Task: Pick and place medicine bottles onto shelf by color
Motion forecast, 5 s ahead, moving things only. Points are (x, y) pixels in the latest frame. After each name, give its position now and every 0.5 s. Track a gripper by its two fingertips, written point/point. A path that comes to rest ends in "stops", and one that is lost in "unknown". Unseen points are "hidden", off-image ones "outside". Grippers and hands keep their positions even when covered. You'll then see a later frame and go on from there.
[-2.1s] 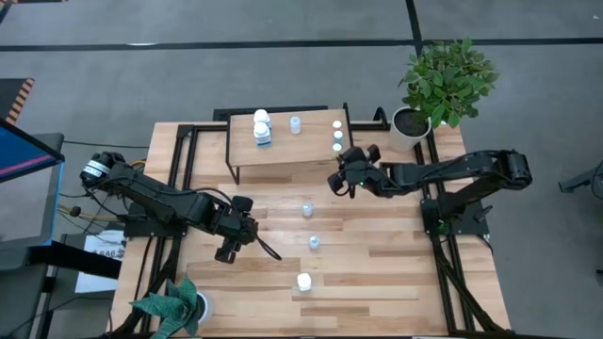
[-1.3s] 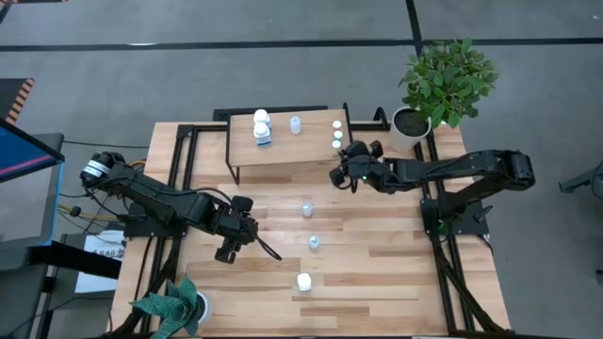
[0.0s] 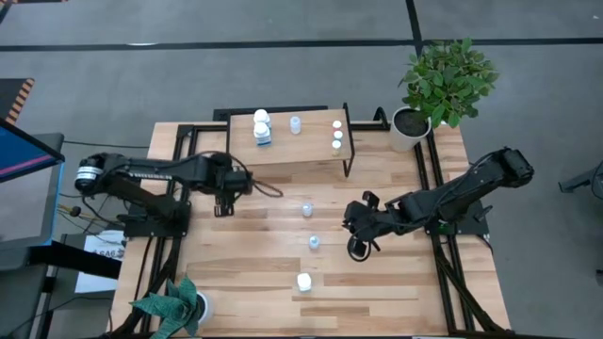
large white medicine bottle: (304, 282) (304, 282) (304, 282) (304, 282) (304, 282) (304, 282) (304, 282) (304, 274) (304, 260) (302, 246) (300, 229)
robot's left gripper: (231, 180)/(231, 192) (232, 167)/(233, 180) (229, 164)/(230, 176) (242, 196)/(241, 208) (237, 212)/(234, 225) (237, 212)/(235, 225) (243, 210)/(241, 222) stops
robot's right gripper: (342, 226)/(344, 222) (342, 226)/(343, 222) (342, 225)/(343, 222) (343, 229)/(344, 225) (326, 244)/(326, 237) (324, 263)/(323, 250) (323, 309)/(321, 299) (302, 307)/(302, 305) (299, 280)/(299, 280) (294, 258)/(294, 257) (290, 237)/(290, 237)

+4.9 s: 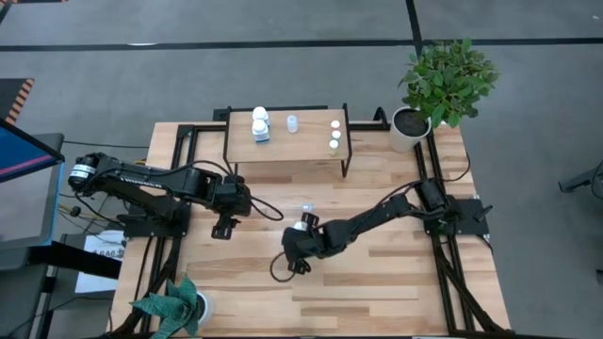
large white medicine bottle: (301, 231) (299, 221) (299, 221) (299, 221) (299, 221) (301, 219) (305, 217) (305, 217) (306, 216) (299, 213) (271, 179)
robot's left gripper: (244, 209)/(241, 221) (243, 209)/(241, 221) (244, 211)/(242, 224) (266, 209)/(265, 225) (287, 211)/(291, 226) (291, 212)/(297, 226) (298, 212)/(305, 226) (302, 210)/(307, 225) (303, 210)/(307, 223) (302, 214)/(304, 221) (261, 172)/(263, 180)
robot's right gripper: (291, 242)/(291, 241) (287, 232)/(287, 231) (339, 239)/(339, 238) (369, 213)/(369, 213) (373, 197)/(373, 197) (374, 190)/(375, 190) stops

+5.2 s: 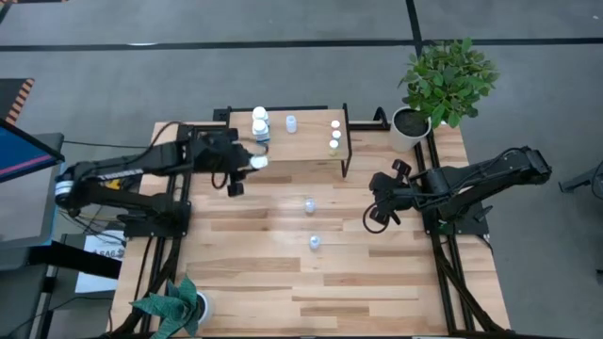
large white medicine bottle: (257, 163) (258, 154) (259, 147) stops
robot's left gripper: (256, 158)/(257, 167) (257, 151)/(257, 159) (256, 142)/(257, 152) (259, 141)/(260, 153) (256, 126)/(258, 141) (245, 159)/(244, 174) (240, 185)/(236, 199) (231, 196)/(227, 210) stops
robot's right gripper: (372, 188)/(372, 188) (371, 188)/(371, 188) (371, 189)/(371, 188) (371, 189)/(371, 189) (371, 190)/(371, 190) (347, 209)/(347, 207) (317, 216)/(319, 203) (311, 211)/(313, 197) stops

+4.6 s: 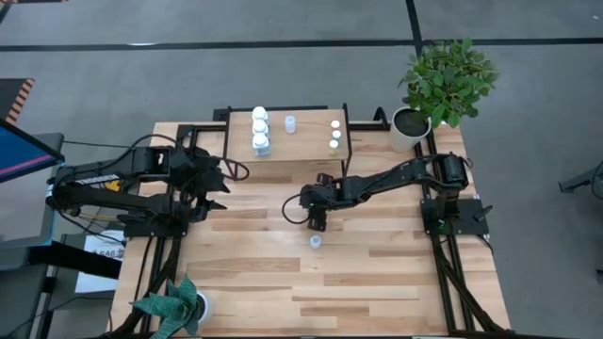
robot's left gripper: (229, 193)/(226, 207) (230, 193)/(226, 207) (230, 193)/(227, 207) (230, 193)/(227, 207) (230, 193)/(227, 207) (230, 192)/(227, 207) (230, 192)/(227, 207) (230, 192)/(227, 207) (230, 193)/(227, 207) (230, 192)/(227, 207) (200, 199)/(197, 214)
robot's right gripper: (308, 210)/(311, 197) (308, 209)/(311, 198) (300, 205)/(302, 196) (283, 165)/(285, 156) (290, 144)/(292, 137) (295, 141)/(297, 134) (294, 141)/(297, 131) (294, 141)/(298, 130) (311, 169)/(313, 157) (331, 246)/(330, 232) (315, 265)/(314, 254)

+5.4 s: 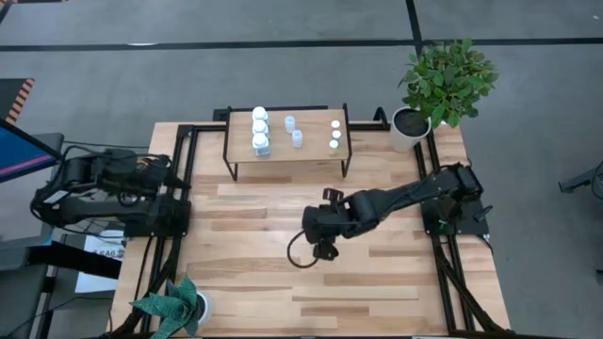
robot's left gripper: (192, 188)/(190, 202) (211, 191)/(209, 206) stops
robot's right gripper: (313, 231)/(315, 222) (310, 238)/(312, 226) (318, 247)/(320, 229) (332, 248)/(333, 231) (317, 248)/(318, 231) (314, 247)/(315, 233) (301, 237)/(301, 230) (289, 173)/(290, 165) (299, 149)/(300, 142) (301, 140)/(304, 132) (299, 143)/(301, 135)

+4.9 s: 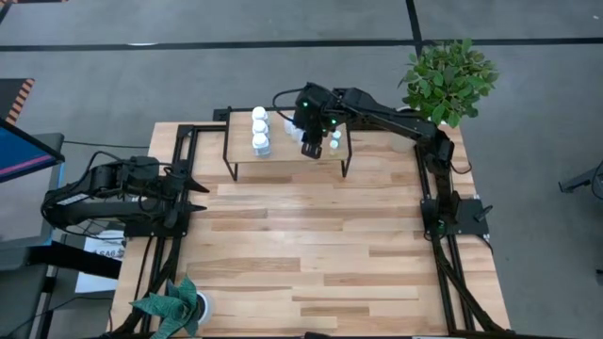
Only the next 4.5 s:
small pale blue bottle: (302, 137) (288, 145) (290, 143) (290, 145) (286, 149) (282, 153) (289, 142) stops
robot's right gripper: (303, 142)/(304, 134) (288, 147)/(290, 139) (292, 145)/(293, 137) (289, 146)/(291, 139) (286, 149)/(288, 141) (281, 154)/(283, 147) (289, 143)/(291, 136) (288, 145)/(291, 133) (290, 136)/(295, 124) (333, 189)/(334, 176)

